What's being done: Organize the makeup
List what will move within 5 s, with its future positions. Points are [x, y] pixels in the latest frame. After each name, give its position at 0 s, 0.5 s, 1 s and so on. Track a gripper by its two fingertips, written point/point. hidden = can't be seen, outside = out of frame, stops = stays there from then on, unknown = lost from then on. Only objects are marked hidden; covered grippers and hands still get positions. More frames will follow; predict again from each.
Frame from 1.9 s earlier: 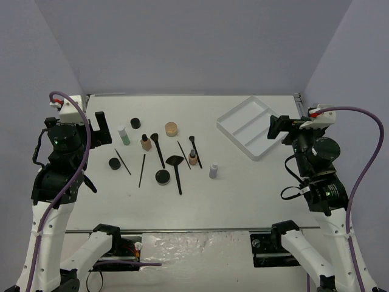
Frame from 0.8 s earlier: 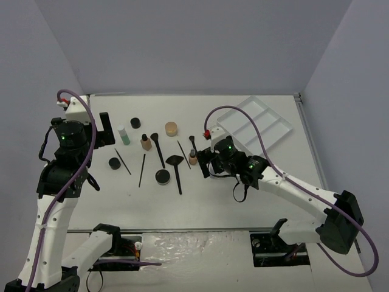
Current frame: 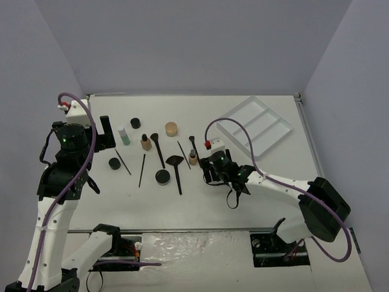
small lavender bottle: [214, 170] hidden hidden hidden hidden hidden hidden hidden hidden [285, 125] [285, 125]
robot's left gripper: [80, 133]/[108, 130] [81, 134]/[109, 131] [82, 134]/[110, 131] [86, 138]/[113, 136] [89, 141]/[116, 140] stops
robot's right gripper: [207, 173]/[219, 169] [211, 167]/[217, 166] [221, 157]/[226, 156] [273, 120]/[278, 122] [280, 122]/[285, 124] [281, 123]/[286, 125] [284, 122]/[289, 124] [279, 118]/[293, 124] [261, 94]/[283, 99] [188, 154]/[204, 144] [186, 163]/[196, 155]

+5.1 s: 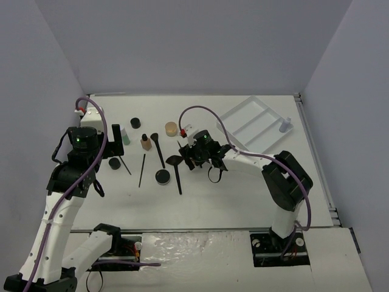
round foundation bottle with black cap: [193, 158] hidden hidden hidden hidden hidden [277, 133] hidden hidden hidden hidden
square foundation bottle with black cap: [146, 143] [146, 143] [146, 143] [146, 143] [146, 143] [146, 143] [146, 143] [146, 143] [146, 143] [153, 142] [171, 138]
robot's left gripper: [92, 142]/[118, 140] [92, 144]/[118, 142] [91, 145]/[117, 144] [91, 145]/[117, 144] [92, 146]/[118, 145] [93, 146]/[119, 145] [98, 147]/[123, 145] [120, 147]/[142, 147] [136, 141]/[154, 145] [146, 139]/[150, 140] [154, 138]/[159, 140]
robot's right gripper: [185, 163]/[196, 155] [187, 161]/[191, 157] [197, 145]/[203, 142] [266, 122]/[272, 125] [271, 133]/[277, 136] [274, 131]/[279, 134] [272, 122]/[288, 131] [260, 115]/[280, 123] [248, 127]/[268, 130] [246, 130]/[266, 131] [245, 131]/[265, 133]

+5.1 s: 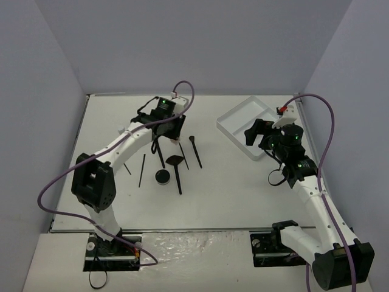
square foundation bottle with black cap: [176, 137] [216, 153] [215, 156] [215, 156] [215, 156] [215, 155] [215, 154] hidden hidden [269, 137] [271, 137]
robot's left gripper: [175, 133]/[180, 135] [216, 152]/[220, 155] [211, 149]/[224, 159] [192, 121]/[212, 129] [124, 129]/[147, 130] [106, 151]/[130, 151] [105, 151]/[129, 151] [108, 157]/[132, 156] stops
robot's right gripper: [245, 132]/[265, 134] [249, 135]/[270, 137] [250, 140]/[270, 141] [232, 142]/[252, 139] [207, 156]/[224, 150] [205, 156]/[214, 152] [213, 150]/[218, 149] [255, 127]/[260, 128] [263, 131]/[268, 133] [268, 133]/[273, 136] [273, 132]/[277, 135]

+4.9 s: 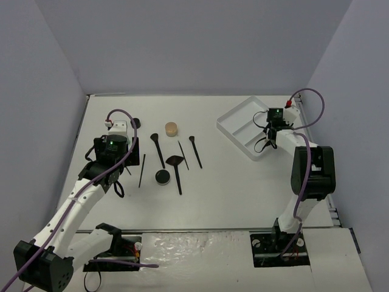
green bottle with white cap: [124, 136] [124, 136] hidden hidden [124, 136] [124, 136] [125, 135] [130, 134] [171, 146] [212, 157] hidden
robot's left gripper: [109, 154]/[133, 154] [110, 154]/[133, 154] [110, 155]/[133, 154] [107, 142]/[130, 139] [107, 134]/[128, 129] [118, 136]/[133, 132] [124, 133]/[128, 132] [135, 128]/[140, 128] [206, 146]/[210, 148] [214, 155]/[218, 157] [207, 156]/[221, 164]
robot's right gripper: [272, 132]/[276, 135] [275, 132]/[280, 136] [269, 132]/[281, 141] [274, 116]/[292, 129] [263, 122]/[283, 130] [259, 128]/[279, 134] [258, 128]/[278, 135] [257, 129]/[277, 135] [257, 130]/[278, 134] [260, 132]/[281, 136] [258, 133]/[280, 137]

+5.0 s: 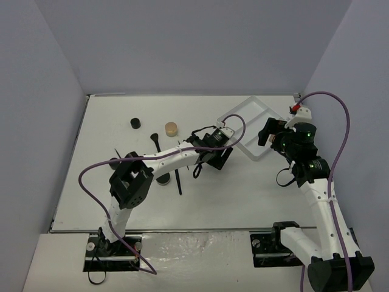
robot's left gripper: [208, 156]/[220, 164] [203, 139]/[222, 149] [131, 125]/[154, 125] [93, 156]/[118, 152] [95, 157]/[119, 153] [95, 156]/[119, 152] stops
robot's right gripper: [259, 133]/[280, 137] [254, 128]/[275, 129] [219, 143]/[238, 137] [204, 160]/[219, 153] [207, 158]/[216, 155] [213, 158]/[218, 156] [246, 134]/[251, 134] [262, 136]/[267, 138] [266, 137]/[271, 139] [266, 136]/[271, 139] [261, 136]/[277, 144]

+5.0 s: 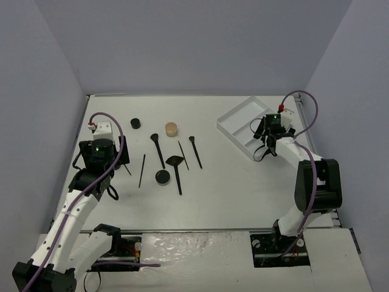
black fan brush: [176, 173] [176, 173] [176, 173] [176, 173] [177, 171] [209, 139] [234, 118] [246, 112] [241, 117] stops
robot's right gripper: [261, 136]/[277, 144] [217, 133]/[237, 134] [179, 172]/[189, 169] [171, 177]/[177, 175] [176, 174]/[177, 174] [199, 131]/[200, 131] [249, 116]/[250, 116] [248, 107]/[249, 107] [242, 115]/[243, 116] [235, 112]/[245, 119] [202, 126]/[217, 125]

